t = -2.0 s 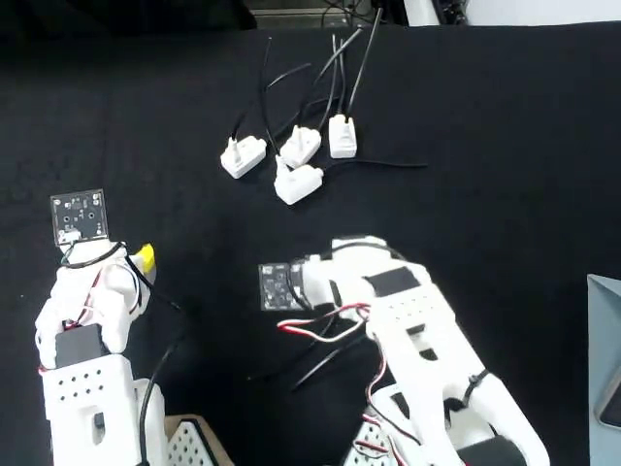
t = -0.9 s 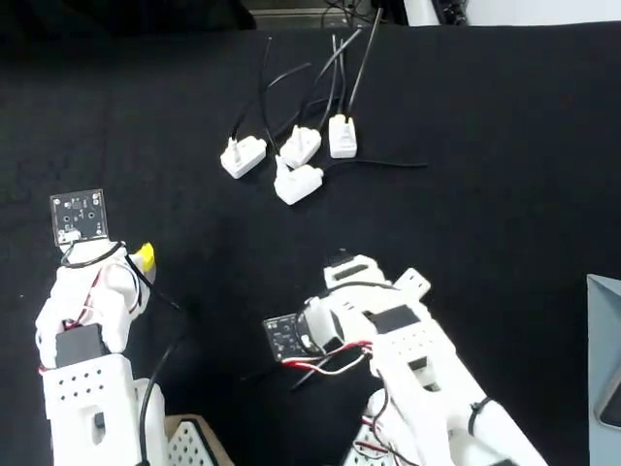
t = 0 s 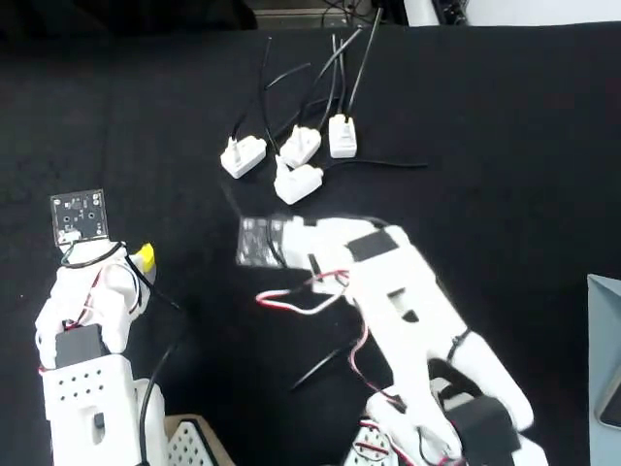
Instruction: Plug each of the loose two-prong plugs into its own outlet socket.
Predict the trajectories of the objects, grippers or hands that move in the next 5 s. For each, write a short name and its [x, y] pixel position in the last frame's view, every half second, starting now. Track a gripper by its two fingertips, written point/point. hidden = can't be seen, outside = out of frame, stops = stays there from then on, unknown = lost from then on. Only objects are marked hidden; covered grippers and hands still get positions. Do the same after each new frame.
left gripper: [149, 244]/[113, 243] [149, 244]/[113, 243] [150, 244]/[113, 243] [150, 244]/[113, 243] [150, 245]/[114, 244] [150, 245]/[114, 244] [150, 245]/[114, 244] [153, 242]/[114, 241] [167, 231]/[122, 230] [224, 218]/[176, 208] [251, 222]/[204, 207]
right gripper: [313, 251]/[315, 267] [316, 253]/[326, 246] [318, 256]/[330, 244] [321, 259]/[333, 247] [323, 263]/[335, 251] [325, 268]/[336, 256] [328, 270]/[340, 258] [315, 249]/[326, 237] [290, 223]/[302, 211] [260, 228]/[274, 216] [279, 224]/[294, 214]

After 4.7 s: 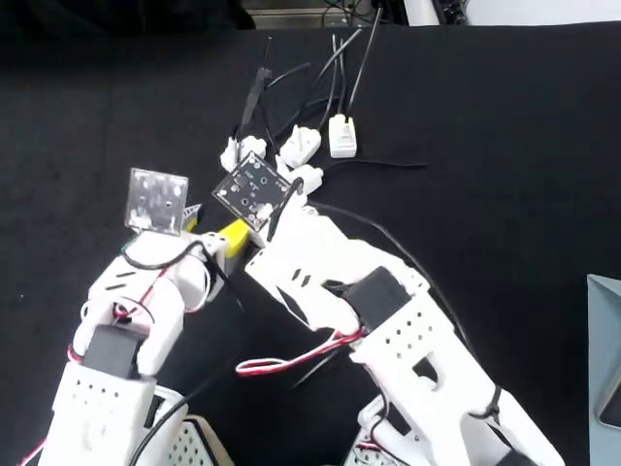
white two-prong plug with black cord: hidden hidden [424, 163] [434, 160] [437, 159] [428, 162] [388, 181] [346, 204] hidden hidden hidden
white outlet socket with black cord: [406, 290] hidden [406, 290] [406, 290] [387, 293] [332, 292] [262, 289] [249, 290] stops
left gripper: [246, 220]/[202, 205] [255, 222]/[206, 208] [302, 285]/[261, 256] [332, 356]/[309, 321] [306, 340]/[294, 320] [241, 320]/[235, 312] [184, 318]/[177, 310] [194, 306]/[170, 298] [194, 296]/[145, 286] stops
right gripper: [255, 237]/[269, 225] [295, 215]/[311, 206] [389, 166]/[407, 165] [423, 149]/[442, 149] [425, 148]/[444, 148] [417, 150]/[436, 150] [377, 173]/[396, 170] [310, 223]/[327, 215] [262, 263]/[277, 253] [257, 272]/[272, 262] [257, 270]/[272, 259]

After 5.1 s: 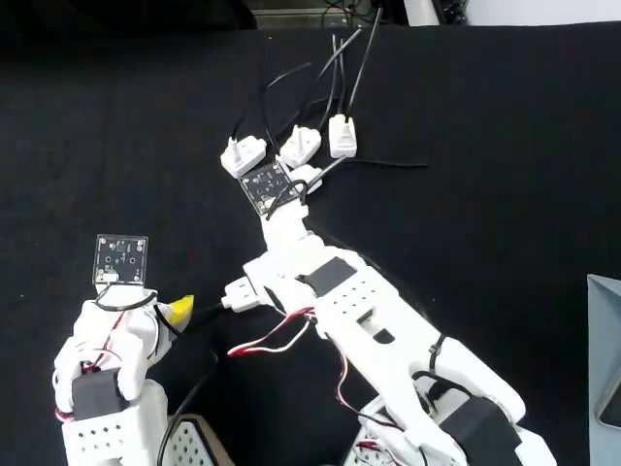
white two-prong plug with black cord: hidden hidden hidden hidden hidden hidden [313, 203] [314, 203] [303, 210] [284, 223] [249, 250]
white outlet socket with black cord: [249, 290] [252, 296] [253, 299] [252, 300] [252, 301] [254, 301] [253, 298] [248, 291] [242, 284] [235, 277] [232, 278]
left gripper: [193, 296]/[144, 286] [193, 296]/[144, 286] [193, 296]/[144, 286] [193, 296]/[144, 286] [207, 299]/[159, 287] [243, 307]/[197, 288] [262, 310]/[220, 287] [256, 307]/[223, 282] [250, 297]/[215, 273] [244, 282]/[201, 262] [199, 255]/[144, 253]
right gripper: [257, 269]/[272, 258] [259, 273]/[274, 262] [259, 274]/[274, 263] [255, 275]/[269, 264] [262, 261]/[278, 251] [286, 224]/[304, 216] [301, 202]/[320, 195] [302, 202]/[321, 195] [291, 211]/[310, 203] [273, 225]/[290, 215] [239, 254]/[254, 242]

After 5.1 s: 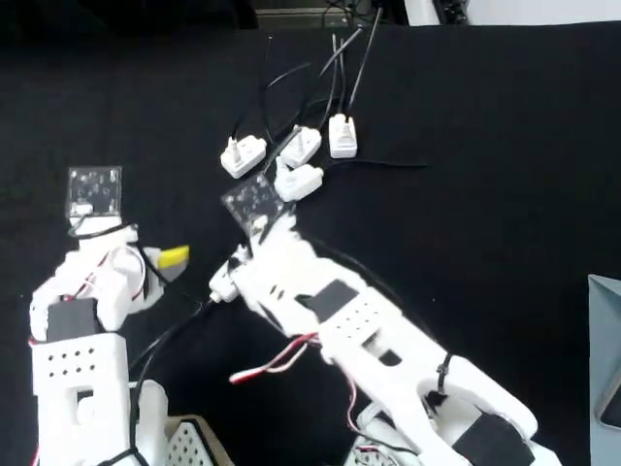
left gripper: [188, 249]/[131, 251] [192, 262]/[136, 262] [193, 264]/[138, 264] [193, 263]/[138, 264] [193, 263]/[138, 264] [193, 263]/[138, 264] [193, 263]/[138, 264] [193, 262]/[137, 263] [199, 248]/[140, 249] [232, 213]/[165, 212] [241, 234]/[179, 226]

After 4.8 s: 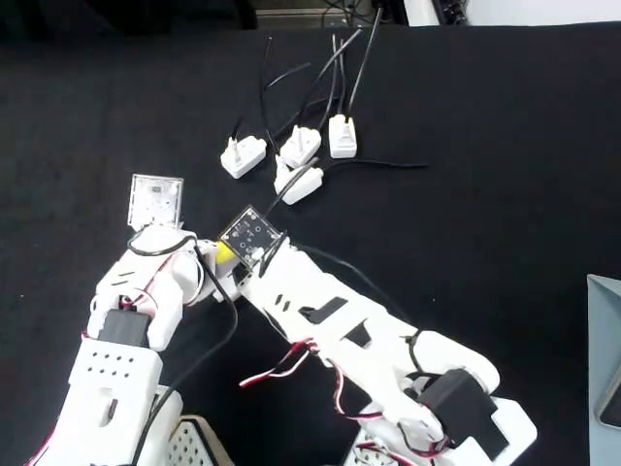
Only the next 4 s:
white outlet socket with black cord: [237, 279] [239, 277] [242, 273] [255, 250] [273, 220] [287, 213] [292, 210] stops
left gripper: [248, 238]/[186, 226] [230, 228]/[167, 225] [220, 225]/[156, 226] [220, 230]/[156, 230] [210, 230]/[153, 230] [186, 224]/[146, 227] [158, 237]/[138, 239] [145, 260]/[134, 260] [145, 295]/[136, 295]
right gripper: [236, 266]/[250, 254] [239, 264]/[253, 253] [243, 261]/[258, 249] [258, 241]/[272, 230] [279, 214]/[296, 204] [294, 209]/[314, 200] [310, 235]/[333, 227] [328, 259]/[347, 256] [348, 294]/[360, 292]

